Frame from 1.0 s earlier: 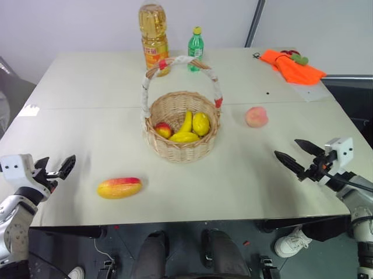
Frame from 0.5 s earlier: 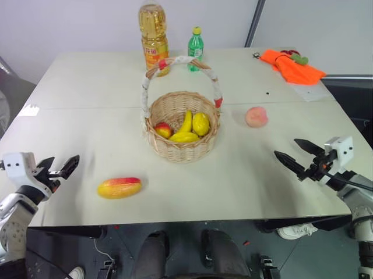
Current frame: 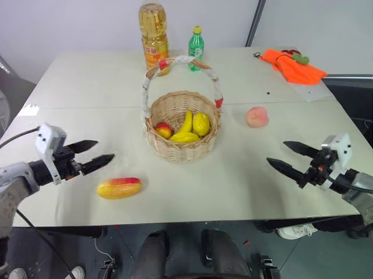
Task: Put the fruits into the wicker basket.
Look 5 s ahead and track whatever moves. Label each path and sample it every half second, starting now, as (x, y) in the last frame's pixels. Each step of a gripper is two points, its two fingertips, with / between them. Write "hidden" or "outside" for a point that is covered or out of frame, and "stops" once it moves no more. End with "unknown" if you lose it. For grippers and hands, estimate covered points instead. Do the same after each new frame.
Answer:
red and yellow mango: (119, 188) (119, 188) (116, 192) (115, 193) (159, 140) (184, 112) (180, 114) (175, 117) (172, 117) (171, 118) (176, 116)
pink peach: (256, 117) (256, 117) (256, 117) (256, 117) (256, 117) (257, 117) (260, 117) (262, 116) (248, 121) (190, 112) (201, 120)
left gripper: (98, 142)/(115, 155) (123, 167)/(123, 194) (124, 178)/(122, 205) (119, 183)/(119, 203) (155, 133)/(164, 149) (177, 102)/(193, 121) (173, 112)/(187, 134) (168, 123)/(182, 148) (151, 123)/(166, 146) (139, 122)/(154, 143) (140, 122)/(157, 142)
right gripper: (266, 158)/(283, 142) (245, 169)/(256, 143) (247, 174)/(258, 149) (246, 170)/(256, 144) (250, 160)/(262, 134) (252, 149)/(266, 126) (252, 131)/(266, 116) (252, 114)/(266, 106) (235, 123)/(252, 108) (181, 117)/(198, 101) (210, 128)/(226, 108)

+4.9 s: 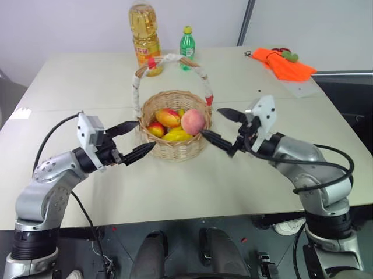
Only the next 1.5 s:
red and yellow mango: (168, 118) (211, 110) (254, 103) (272, 101)
pink peach: (193, 121) (232, 115) (272, 109) (287, 108)
wicker basket: (174, 115) (219, 108) (264, 101) (282, 99)
left gripper: (139, 123)/(156, 142) (143, 120)/(160, 139) (147, 117)/(163, 136) (148, 116)/(165, 135)
right gripper: (200, 131)/(217, 109) (246, 116)/(261, 104) (292, 101)/(304, 100) (310, 96)/(322, 100)

